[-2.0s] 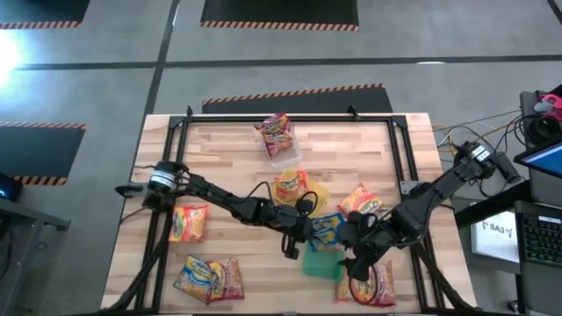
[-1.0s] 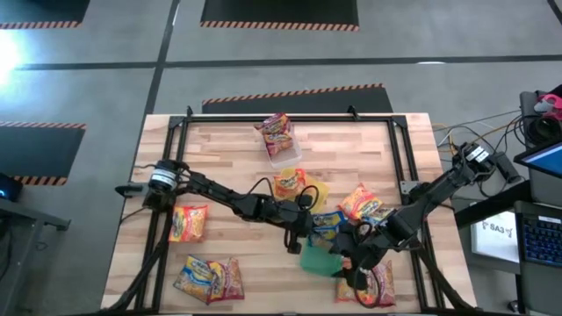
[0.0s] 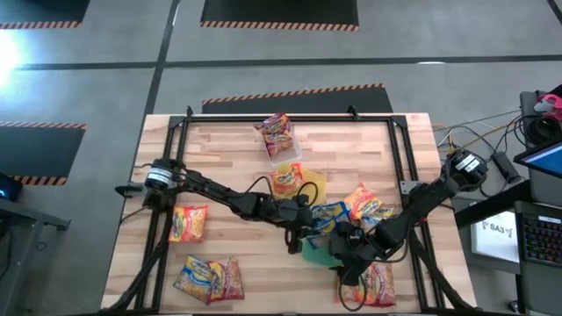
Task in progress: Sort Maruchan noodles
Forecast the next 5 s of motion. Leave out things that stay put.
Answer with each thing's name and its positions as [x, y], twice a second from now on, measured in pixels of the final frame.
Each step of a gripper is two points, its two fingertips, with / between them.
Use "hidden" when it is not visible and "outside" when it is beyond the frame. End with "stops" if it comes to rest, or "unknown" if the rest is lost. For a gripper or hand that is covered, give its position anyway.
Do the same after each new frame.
green plastic container: [325, 244] [328, 241] [329, 237] [329, 235] [330, 235] [331, 235] [331, 235] [328, 239] [321, 254] stops
blue noodle packet: [329, 214] [331, 212] [332, 208] [333, 207] [333, 207] [333, 207] [334, 207] [332, 211] [327, 225] stops
blue noodle packet: [327, 230] [326, 235] [326, 232] [326, 231] [326, 230] [327, 230] [328, 230] [327, 233] [319, 245] stops
robot's left gripper: [320, 229]/[320, 233] [313, 238]/[312, 245] [311, 227]/[310, 234] [318, 220]/[319, 227] [322, 221]/[322, 227] [321, 223]/[322, 229] [323, 227]/[324, 234] [321, 233]/[321, 233] [308, 247]/[308, 247] [316, 248]/[316, 248] [319, 240]/[319, 240]
robot's right gripper: [330, 268]/[330, 247] [328, 261]/[329, 241] [331, 265]/[331, 244] [338, 259]/[339, 237] [339, 258]/[340, 237] [341, 255]/[343, 235] [342, 255]/[344, 235] [343, 257]/[345, 237] [351, 258]/[353, 237] [352, 250]/[354, 230] [348, 255]/[349, 235]

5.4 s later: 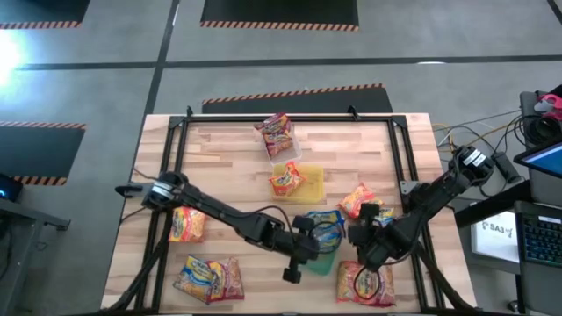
green plastic container: [319, 252] [317, 252] [310, 252] [306, 250] stops
blue noodle packet: [321, 241] [318, 240] [313, 240] [310, 240] stops
robot's left gripper: [316, 256]/[316, 256] [312, 259]/[312, 259] [309, 258]/[309, 258] [310, 243]/[310, 243] [310, 244]/[310, 244] [261, 220]/[261, 220] [211, 226]/[211, 226] [223, 244]/[223, 244] [199, 250]/[202, 255] [188, 258]/[199, 264] [184, 263]/[198, 270]
robot's right gripper: [353, 240]/[354, 220] [346, 232]/[344, 213] [336, 243]/[331, 224] [331, 247]/[324, 227] [340, 241]/[336, 222] [346, 237]/[343, 217] stops

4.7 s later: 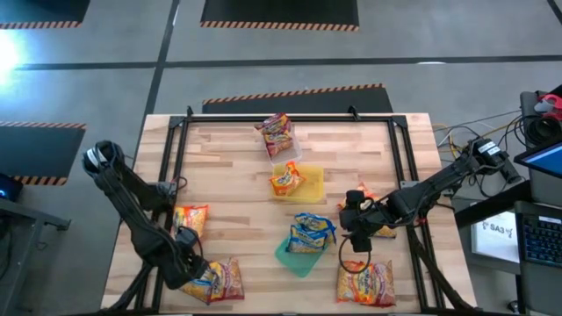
blue noodle packet: [196, 279] [198, 279] [199, 278] [199, 274] [195, 272] [206, 236] [230, 217] [264, 226] [286, 240] [299, 248] [309, 247]
robot's left gripper: [184, 259]/[198, 267] [188, 264]/[201, 271] [191, 263]/[200, 268] [195, 266]/[195, 266] [191, 263]/[191, 263] [191, 231]/[191, 231] [225, 218]/[225, 218] [262, 220]/[262, 220] [284, 240]/[284, 240] [295, 248]/[295, 248] [303, 246]/[303, 246]
robot's right gripper: [343, 235]/[340, 215] [343, 235]/[340, 215] [342, 235]/[340, 215] [342, 235]/[340, 215] [342, 235]/[340, 215] [342, 235]/[340, 215] [342, 235]/[340, 215] [334, 237]/[337, 218] [332, 234]/[339, 217] [334, 238]/[340, 222] [335, 243]/[339, 226]

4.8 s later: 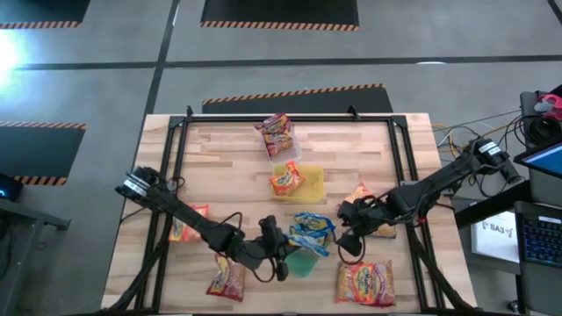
green plastic container: [304, 249] [306, 250] [306, 250] [306, 250] [306, 250] [306, 250] [307, 252] [306, 261] [300, 262] stops
blue noodle packet: [314, 225] [314, 225] [314, 225] [314, 225] [314, 225] [315, 225] [313, 226] [305, 234] stops
blue noodle packet: [307, 246] [311, 248] [312, 248] [311, 248] [310, 249] [309, 249] [308, 253] [307, 265] stops
robot's left gripper: [303, 245]/[303, 245] [306, 246]/[306, 246] [309, 245]/[310, 246] [306, 239]/[309, 247] [296, 225]/[299, 233] [282, 216]/[287, 222] [285, 229]/[289, 235] [285, 250]/[288, 257] [277, 242]/[281, 249] [265, 232]/[270, 239] [266, 217]/[272, 223]
robot's right gripper: [337, 243]/[342, 227] [329, 243]/[332, 224] [326, 248]/[328, 229] [331, 253]/[332, 235] [345, 229]/[350, 210] [341, 236]/[347, 219] [334, 243]/[339, 226] [323, 244]/[326, 226] [320, 249]/[322, 231] [337, 230]/[341, 212] [339, 225]/[344, 206]

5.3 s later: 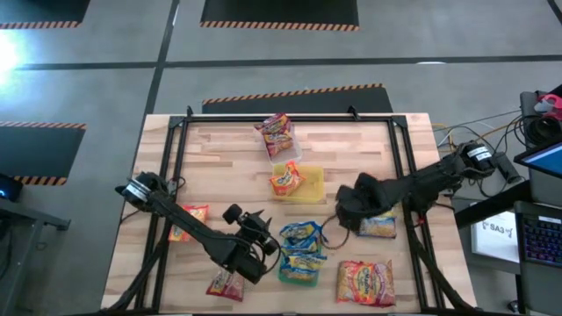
orange noodle packet: [361, 203] [361, 203] [361, 203] [361, 203] [361, 203] [360, 203] [354, 203] [353, 203] [352, 203] [351, 204] [343, 202]
robot's left gripper: [264, 210]/[271, 216] [260, 206]/[266, 211] [258, 198]/[265, 203] [245, 190]/[252, 195] stops
robot's right gripper: [345, 211]/[352, 193] [358, 191]/[367, 174] [355, 182]/[365, 168] [358, 173]/[371, 162] [357, 187]/[370, 179] [359, 196]/[369, 192] [355, 197]/[366, 195] [348, 185]/[359, 185] [365, 191]/[380, 192] [358, 200]/[373, 202] [347, 195]/[359, 196]

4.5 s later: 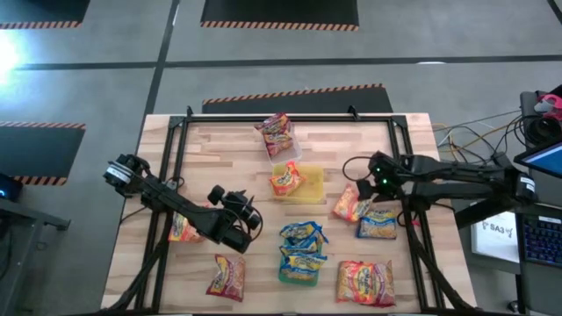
orange noodle packet: [351, 204] [343, 202] [339, 202] [337, 204] [335, 204] [334, 204] [333, 203] [333, 203] [332, 202] [334, 202] [338, 188]
robot's right gripper: [358, 200]/[373, 202] [347, 195]/[359, 196] [347, 193]/[360, 193] [343, 200]/[355, 199] [337, 199]/[347, 200] [333, 200]/[343, 200] [333, 202]/[340, 201] [336, 202]/[337, 202] [334, 198]/[334, 198] [335, 199]/[335, 199] [343, 186]/[343, 186]

